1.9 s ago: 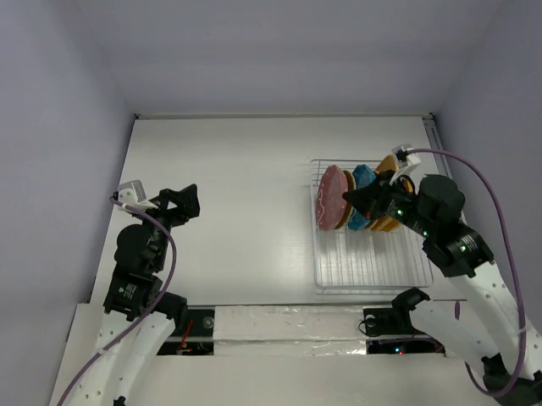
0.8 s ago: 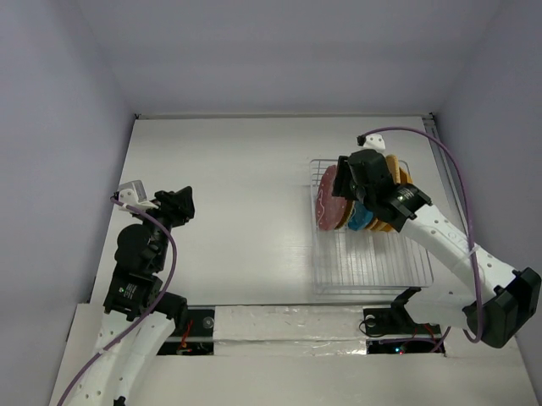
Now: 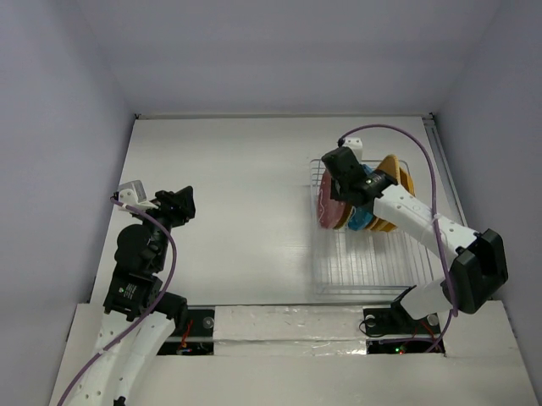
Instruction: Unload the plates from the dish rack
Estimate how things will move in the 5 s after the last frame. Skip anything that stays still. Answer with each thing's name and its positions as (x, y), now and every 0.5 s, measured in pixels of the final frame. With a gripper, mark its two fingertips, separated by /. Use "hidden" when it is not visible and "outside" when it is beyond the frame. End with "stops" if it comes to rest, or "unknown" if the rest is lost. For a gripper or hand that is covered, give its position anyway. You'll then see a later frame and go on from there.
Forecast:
pink dotted plate: (332, 196) (307, 171) (257, 178) (228, 189) (232, 195) stops
round green-rimmed bamboo plate: (341, 200) (341, 200) (340, 200) (340, 199) (340, 198) (340, 198) (340, 198) (340, 198) (345, 188) (317, 183) (271, 217)
left gripper: (191, 187)/(194, 208) (191, 187)/(194, 208) (190, 187)/(193, 208) (190, 187)/(193, 208) (190, 187)/(193, 208) (189, 187)/(193, 208) (185, 188)/(188, 205) (180, 189)/(183, 200) stops
right gripper: (332, 193)/(339, 195) (312, 169)/(317, 174) (264, 174)/(269, 179) (235, 184)/(241, 188) (235, 195)/(250, 197) (253, 185)/(264, 187) (293, 182)/(302, 185) (339, 191)/(348, 194) (350, 185)/(356, 188) (328, 175)/(333, 181) (284, 202)/(290, 207)

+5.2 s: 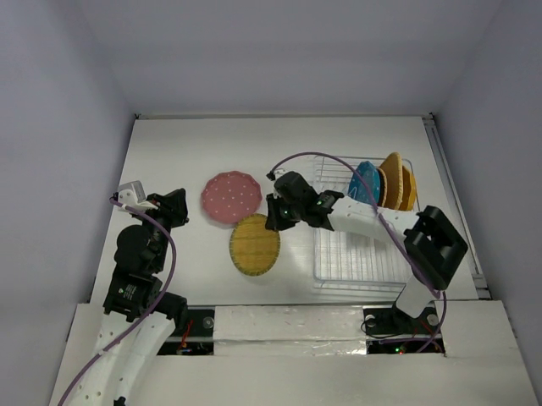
pink dotted plate: (231, 197) (231, 197) (231, 197) (231, 197) (226, 195) (214, 191) (201, 187) stops
blue dotted plate: (363, 194) (363, 194) (363, 194) (363, 194) (363, 194) (363, 194) (363, 194) (363, 194) (365, 185) (369, 165) (266, 151)
right gripper: (266, 226)/(272, 228) (276, 236)/(281, 236) (282, 227)/(288, 227) (270, 214)/(276, 216) (276, 208)/(283, 210) (314, 201)/(323, 206) (351, 195)/(363, 201) (358, 200)/(367, 204) (361, 190)/(367, 193) (368, 171)/(374, 174) (281, 153)/(287, 162)

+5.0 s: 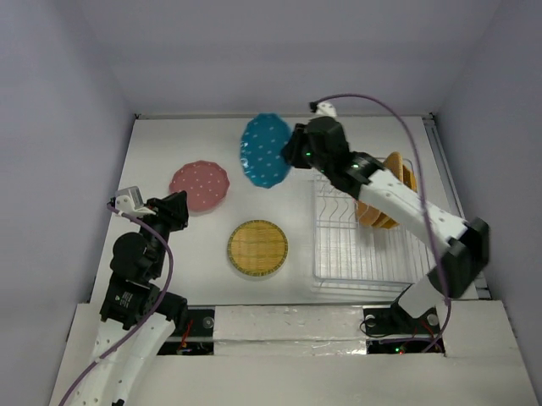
blue dotted plate: (266, 151) (213, 179) (208, 182) (209, 183) (209, 184) (207, 183) (203, 183) (199, 183) stops
round orange wicker plate: (372, 196) (372, 196) (372, 196) (372, 196) (372, 196) (372, 196) (372, 196) (372, 196) (372, 196) (371, 196) (338, 207)
right gripper: (281, 153)/(287, 162) (226, 179)/(233, 184) (217, 182)/(233, 188) (233, 181)/(249, 183) (242, 185)/(249, 187) (266, 188)/(272, 191) (301, 187)/(307, 191) (336, 186)/(343, 191) (368, 200)/(378, 206) (369, 199)/(376, 203) (342, 207)/(349, 211)

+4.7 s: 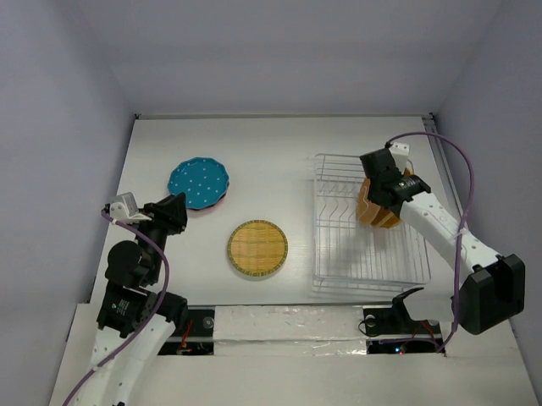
round orange wicker plate: (371, 195) (321, 214) (272, 233) (259, 241) (256, 245) stops
square wicker plate: (386, 189) (386, 189) (386, 189) (386, 189) (386, 189) (386, 189) (389, 188) (391, 186) (388, 161) (312, 198) (251, 237)
left gripper: (184, 193)/(185, 204) (183, 193)/(185, 203) (182, 193)/(184, 203) (184, 193)/(186, 204) (185, 193)/(186, 204) (183, 193)/(185, 204) (184, 194)/(185, 204) (185, 195)/(186, 205) (189, 193)/(190, 214) stops
right gripper: (368, 197)/(375, 200) (329, 213)/(335, 216) (290, 228)/(296, 232) (276, 235)/(283, 238) (285, 225)/(292, 233) (319, 197)/(324, 211) (350, 191)/(355, 200) (381, 185)/(387, 189) (394, 177)/(399, 182) (328, 204)/(334, 209) (274, 230)/(279, 234)

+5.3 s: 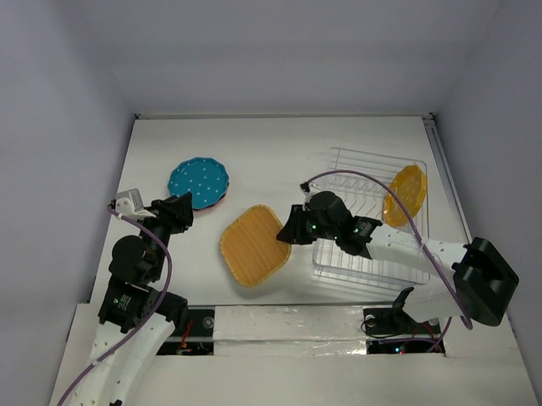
yellow dotted plate: (405, 195) (406, 195) (406, 195) (406, 195) (406, 191) (376, 180) (311, 166) (248, 158) (202, 174) (201, 176) (198, 179)
left gripper: (191, 193)/(192, 217) (190, 193)/(192, 216) (187, 194)/(189, 212) (185, 197)/(186, 206) (184, 197)/(186, 207) (186, 198)/(188, 211) (191, 197)/(193, 219) (196, 197)/(197, 225) stops
right gripper: (277, 238)/(283, 241) (290, 221)/(307, 227) (351, 190)/(354, 203) (401, 190)/(411, 197) (400, 183)/(408, 188) (376, 173)/(382, 177) (322, 160)/(328, 166) (268, 153)/(274, 160) (220, 168)/(227, 173) (215, 170)/(230, 176) (250, 175)/(266, 186)

